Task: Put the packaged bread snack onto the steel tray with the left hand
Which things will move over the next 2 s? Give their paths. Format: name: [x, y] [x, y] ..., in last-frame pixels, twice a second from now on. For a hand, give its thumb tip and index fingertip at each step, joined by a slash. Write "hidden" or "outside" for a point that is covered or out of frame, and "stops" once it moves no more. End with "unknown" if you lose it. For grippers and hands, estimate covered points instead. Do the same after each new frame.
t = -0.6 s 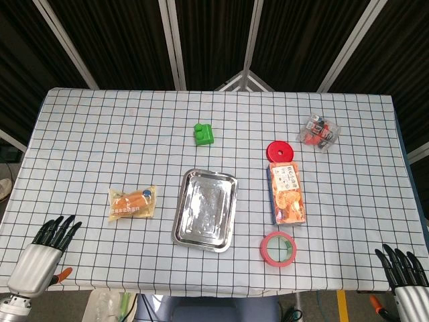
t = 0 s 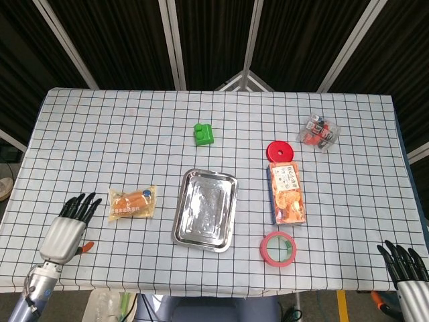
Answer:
packaged bread snack: [132, 203] [132, 203] [136, 200] [169, 195] [201, 199]
left robot hand: [92, 243]/[101, 199] [120, 226]/[129, 185] [132, 216]/[139, 181] [163, 211]/[173, 180] [193, 220]/[211, 180]
right robot hand: [373, 292]/[378, 246] [378, 285]/[386, 238] [382, 282]/[392, 235] [385, 281]/[396, 234] [389, 280]/[400, 234]

